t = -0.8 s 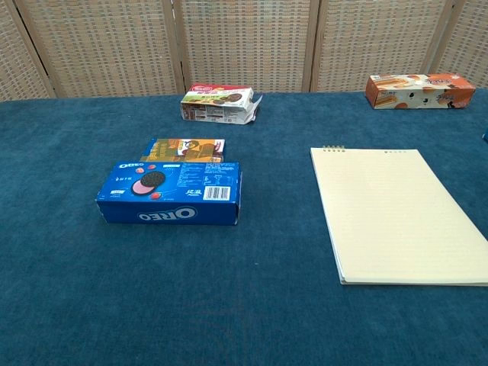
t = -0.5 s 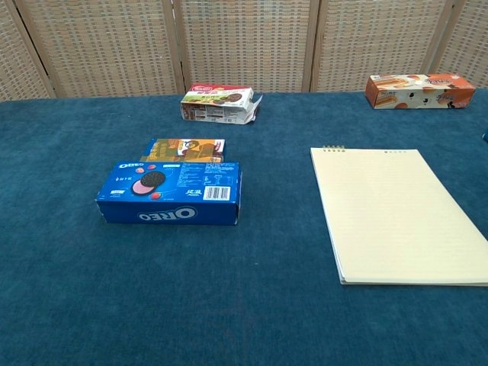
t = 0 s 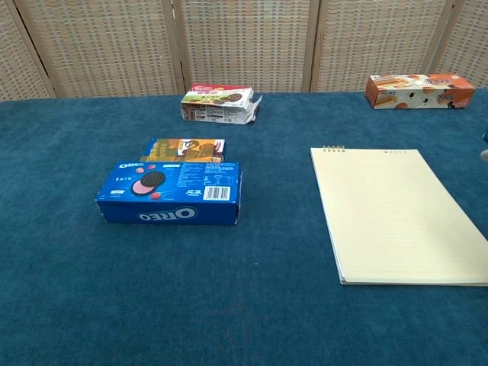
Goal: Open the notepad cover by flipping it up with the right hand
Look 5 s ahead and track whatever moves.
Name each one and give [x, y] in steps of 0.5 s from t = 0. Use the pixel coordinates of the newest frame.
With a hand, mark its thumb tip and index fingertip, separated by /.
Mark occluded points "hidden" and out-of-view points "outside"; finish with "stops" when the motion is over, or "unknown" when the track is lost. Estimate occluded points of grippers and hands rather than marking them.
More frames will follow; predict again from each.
yellow spiral notepad: [399, 217] [399, 217] [399, 217] [399, 217] [398, 215] [390, 204] [384, 197] [382, 196] [389, 198] [406, 218] [420, 232]
five-fingered robot hand: [486, 213]/[480, 156] [478, 256]/[434, 198] [460, 281]/[403, 225] [450, 287]/[393, 232] [445, 283]/[390, 229] [435, 252]/[387, 201] [405, 217]/[358, 165] [386, 189]/[359, 158] [393, 176]/[380, 157] [424, 181]/[412, 156] [440, 164]/[427, 135]

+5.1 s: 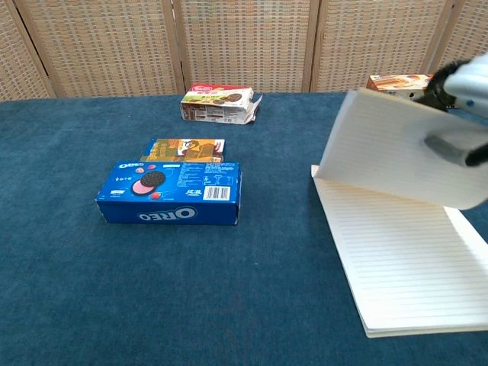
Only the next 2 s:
yellow spiral notepad: [416, 219] [383, 175] [379, 185] [380, 195] [381, 202]
five-fingered robot hand: [425, 140]/[412, 112] [362, 45]/[348, 27] [389, 72]/[354, 27] [437, 37]/[431, 10] [466, 16]/[477, 0]

